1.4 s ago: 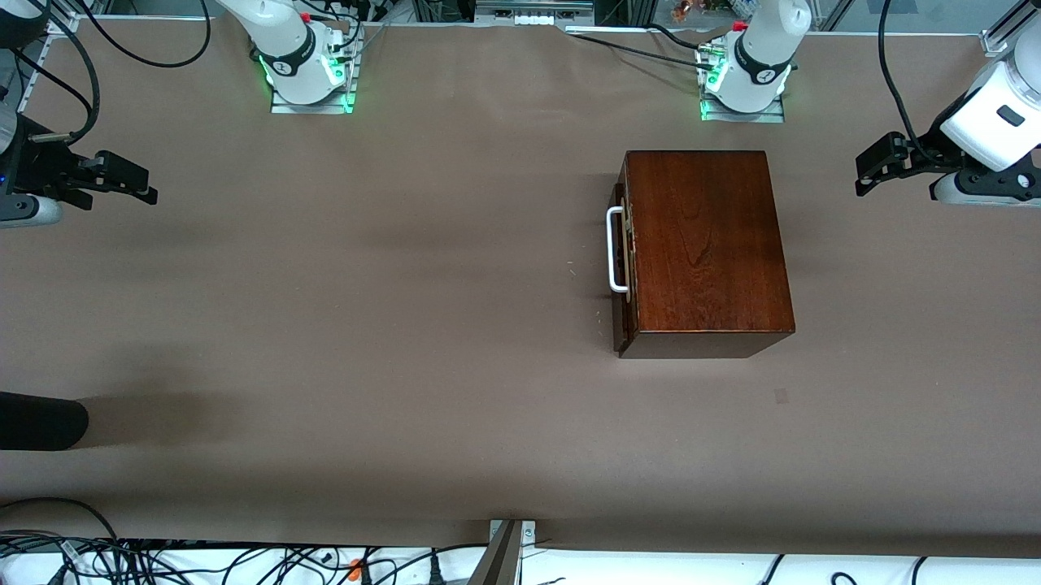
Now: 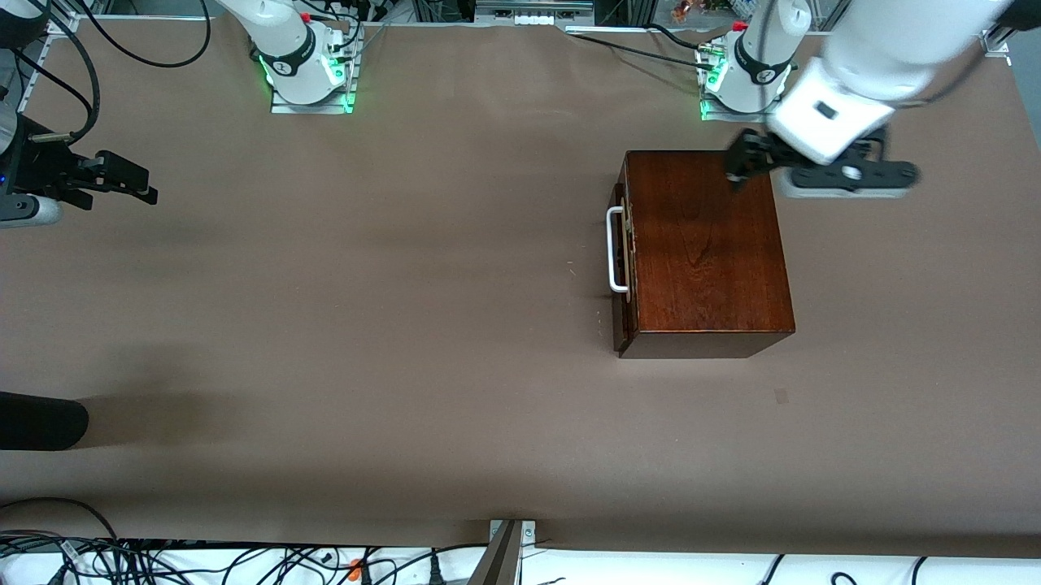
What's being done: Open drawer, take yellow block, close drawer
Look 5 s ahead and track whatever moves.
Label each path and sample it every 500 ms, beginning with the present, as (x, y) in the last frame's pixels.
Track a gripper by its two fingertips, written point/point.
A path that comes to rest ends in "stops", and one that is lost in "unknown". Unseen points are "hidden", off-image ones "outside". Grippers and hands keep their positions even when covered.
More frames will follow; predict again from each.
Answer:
wooden drawer with white handle: (685, 253) (685, 253) (685, 253) (685, 253) (685, 253) (685, 253) (685, 253) (675, 253) (666, 253) (656, 253) (646, 253)
robot's left gripper: (734, 186)/(801, 186) (612, 149)/(675, 155) (578, 184)/(636, 186) (560, 220)/(611, 219) (572, 231)/(620, 231) (572, 242)/(617, 241) (568, 243)/(613, 241) (567, 243)/(612, 242) (555, 243)/(599, 242) (536, 243)/(581, 242) (530, 243)/(574, 242)

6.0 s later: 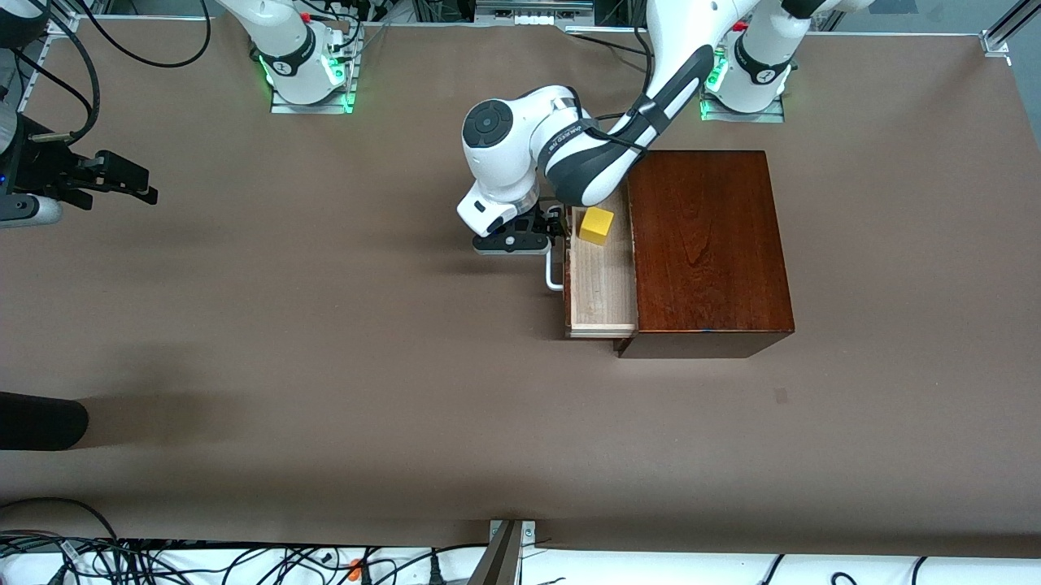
wooden drawer with white handle: (625, 253) (615, 253) (607, 253) stops
yellow block: (597, 226) (587, 226) (577, 227) stops
robot's left gripper: (506, 241)/(550, 241) (494, 242)/(539, 240) (487, 243)/(531, 241) (475, 243)/(521, 241) (512, 205)/(567, 204) (654, 214)/(716, 211) (781, 225)/(846, 229) (857, 198)/(926, 206) stops
robot's right gripper: (93, 203)/(153, 199) (93, 203)/(153, 199) (93, 203)/(153, 199) (93, 203)/(153, 199) (92, 203)/(152, 199) (99, 203)/(159, 198) (147, 202)/(205, 194) (274, 208)/(330, 219) (398, 219)/(447, 242) (504, 197)/(550, 218) (545, 207)/(590, 224)

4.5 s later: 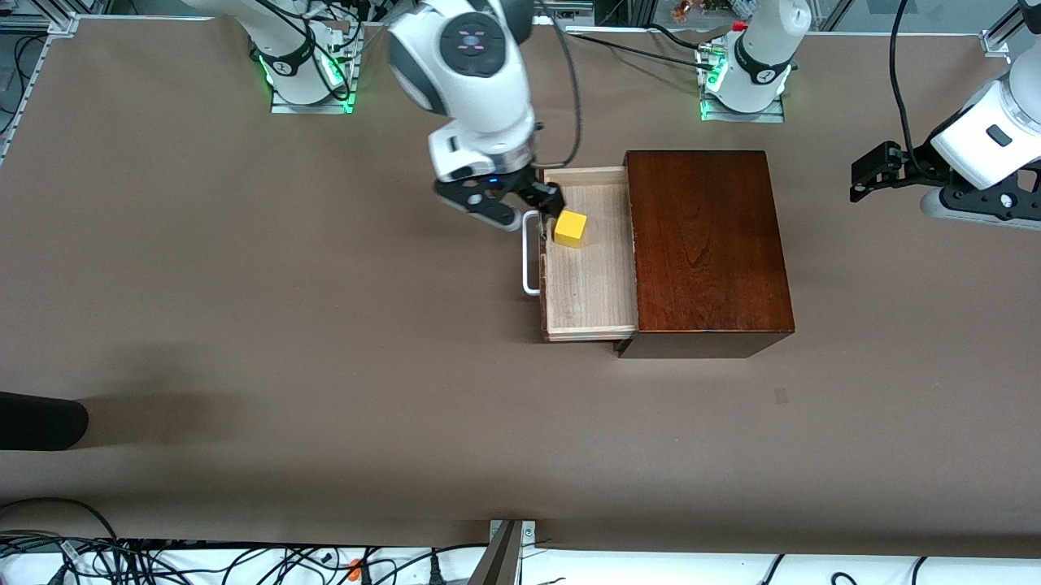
yellow block: (569, 228) (569, 228) (569, 228) (569, 228) (569, 230) (570, 233) (572, 237) (566, 235) (521, 231) (408, 282) (337, 290)
robot's left gripper: (855, 196)/(923, 205) (854, 195)/(923, 205) (852, 197)/(921, 206) (849, 197)/(917, 207) (845, 197)/(913, 207) (844, 197)/(912, 207) (844, 197)/(912, 207) (844, 197)/(912, 208) (838, 199)/(906, 210) (796, 192)/(863, 209) (668, 170)/(722, 202)
robot's right gripper: (497, 197)/(543, 219) (543, 206)/(588, 224) (552, 212)/(596, 230) (552, 215)/(596, 232) (552, 221)/(595, 237) (555, 224)/(595, 239) (562, 232)/(587, 241) (558, 227)/(583, 237) (510, 218)/(540, 228) (380, 277)/(412, 284) (249, 311)/(280, 313)

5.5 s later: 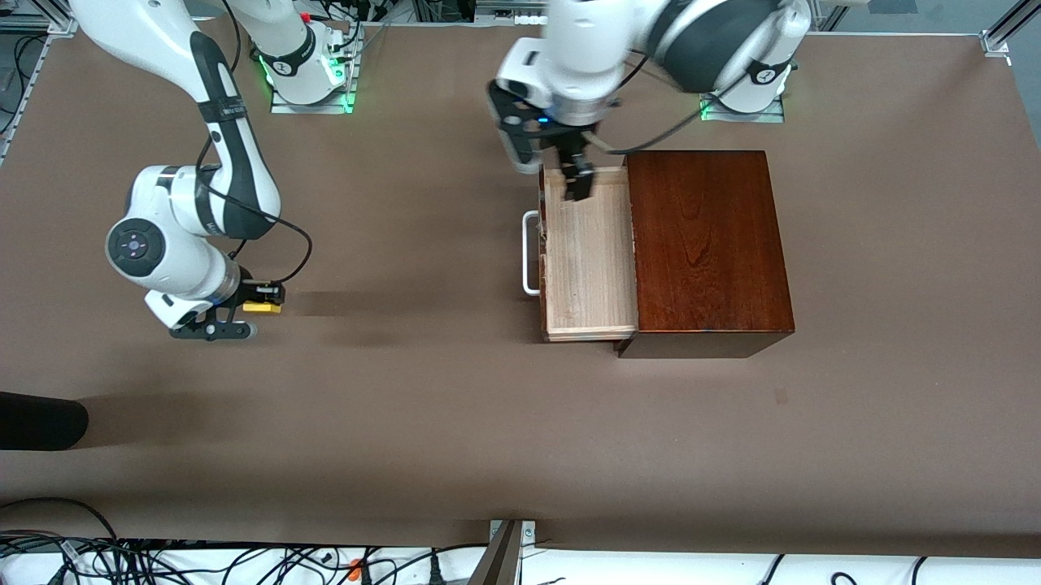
wooden drawer with white handle: (600, 253) (600, 253) (600, 253) (602, 253) (624, 253) (653, 253) (669, 253) (684, 253) stops
robot's left gripper: (548, 150)/(570, 197) (511, 180)/(508, 223) (526, 208)/(521, 249) (537, 220)/(533, 262) (559, 218)/(557, 261) (587, 220)/(589, 264) (606, 219)/(610, 264) (620, 220)/(627, 265) (572, 203)/(591, 242) (562, 172)/(602, 202) (667, 172)/(733, 191)
robot's right gripper: (247, 300)/(274, 301) (261, 289)/(286, 289) (250, 285)/(291, 285) (195, 277)/(245, 278) (115, 270)/(175, 273) (68, 236)/(132, 242) (66, 231)/(129, 236) (50, 201)/(112, 206) (45, 190)/(107, 195) stops

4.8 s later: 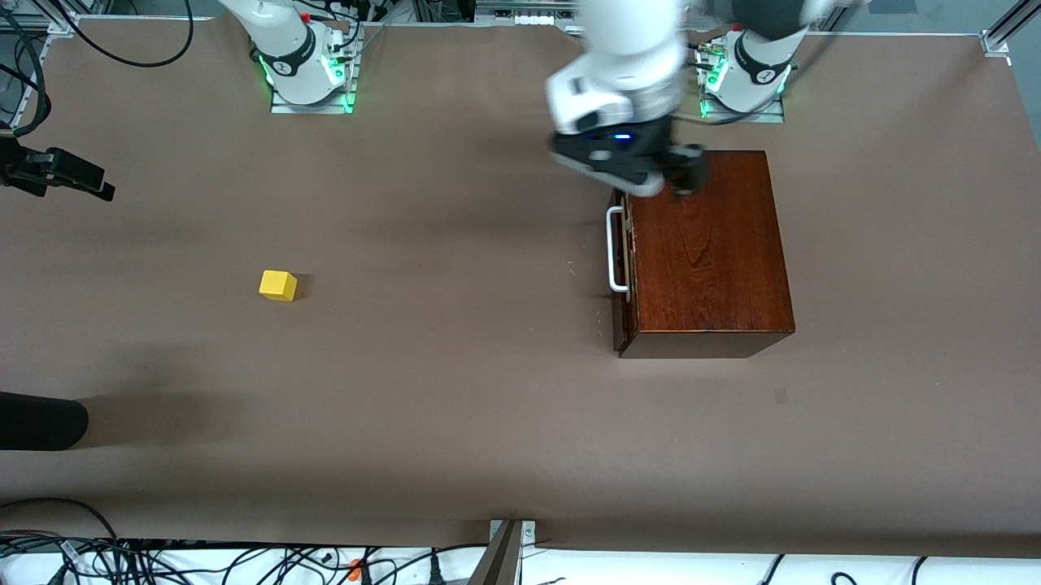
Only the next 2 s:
robot's left gripper: (618, 174)/(676, 197) (744, 173)/(817, 184) (848, 184)/(920, 190) (861, 186)/(932, 190) (861, 185)/(931, 190)

